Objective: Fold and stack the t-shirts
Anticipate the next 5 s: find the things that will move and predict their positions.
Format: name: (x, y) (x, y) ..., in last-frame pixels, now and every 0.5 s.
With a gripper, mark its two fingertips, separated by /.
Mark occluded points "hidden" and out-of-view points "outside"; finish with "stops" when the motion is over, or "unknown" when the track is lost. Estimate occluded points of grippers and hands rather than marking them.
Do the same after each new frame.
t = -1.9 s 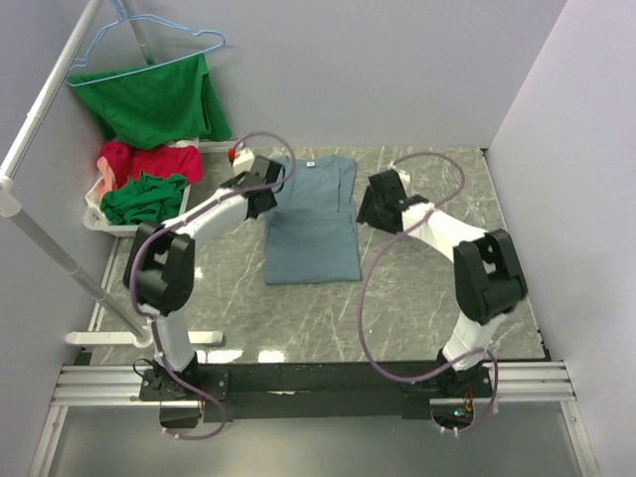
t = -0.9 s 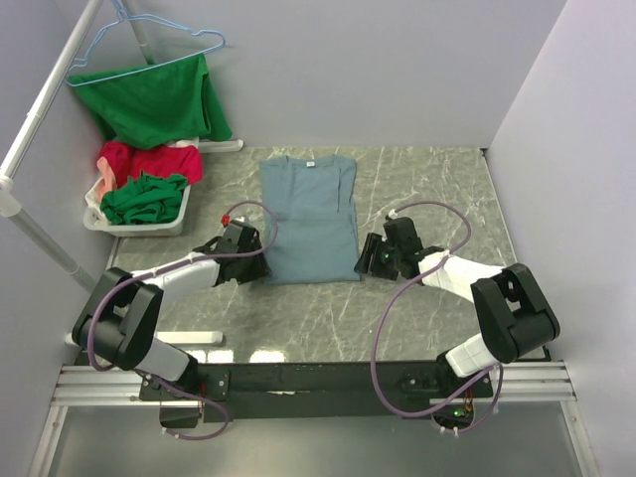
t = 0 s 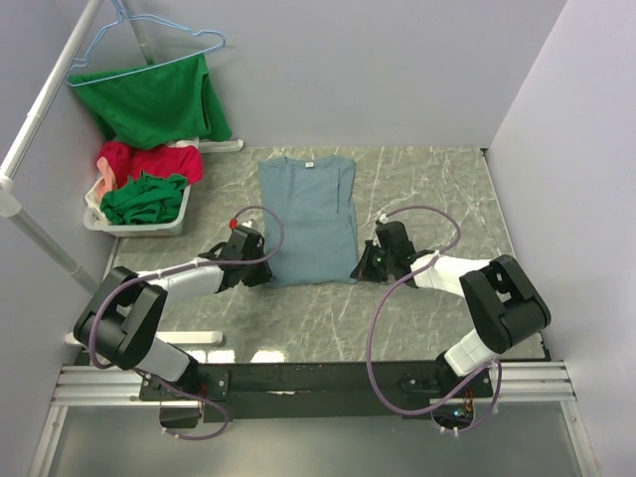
blue-grey t-shirt: (309, 221) (308, 247) (310, 262) (310, 255) (309, 244) (308, 239) (306, 234) stops
robot's left gripper: (272, 278)/(274, 278) (278, 306)/(278, 306) (268, 328)/(268, 328) (267, 297)/(267, 297) (262, 245)/(262, 245) (264, 212)/(264, 212) (260, 209)/(266, 207) (239, 190)/(256, 182) (232, 214)/(249, 204) (222, 214)/(240, 202) (212, 216)/(230, 203)
robot's right gripper: (352, 275)/(352, 275) (357, 297)/(357, 297) (362, 320)/(362, 320) (371, 290)/(371, 290) (365, 246)/(365, 246) (354, 209)/(354, 209) (338, 196)/(354, 200) (353, 184)/(374, 191) (347, 214)/(371, 220) (340, 214)/(363, 220) (336, 221)/(356, 227)

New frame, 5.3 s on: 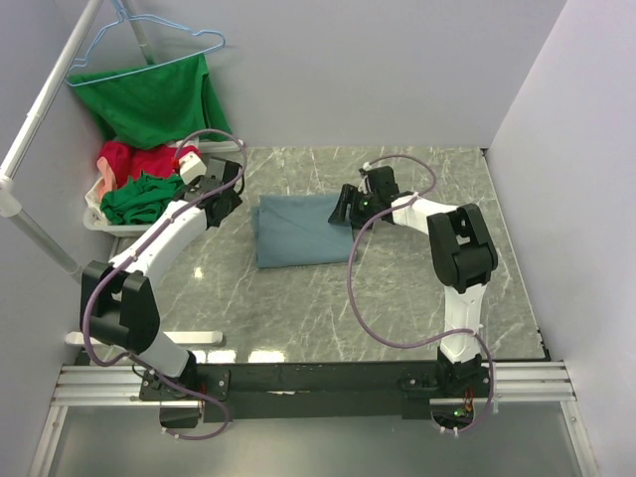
blue-grey t-shirt: (305, 231) (311, 228) (354, 217) (413, 196) (450, 185) (461, 179) stops
robot's left gripper: (209, 217)/(227, 203) (206, 219)/(224, 204) (207, 219)/(225, 205) (210, 216)/(229, 203) (220, 211)/(238, 199) (229, 204)/(247, 193) (239, 202)/(258, 192) (233, 199)/(252, 189) (230, 203)/(250, 193) (228, 224)/(260, 211) (230, 230)/(263, 218)
robot's right gripper: (329, 222)/(346, 227) (339, 228)/(339, 228) (389, 217)/(389, 217) (445, 194)/(445, 194) (484, 190)/(484, 190) (492, 178)/(493, 178) (488, 156)/(509, 165) (447, 143)/(470, 154) (373, 190)/(399, 194) (339, 250)/(363, 249) (323, 261)/(347, 258)

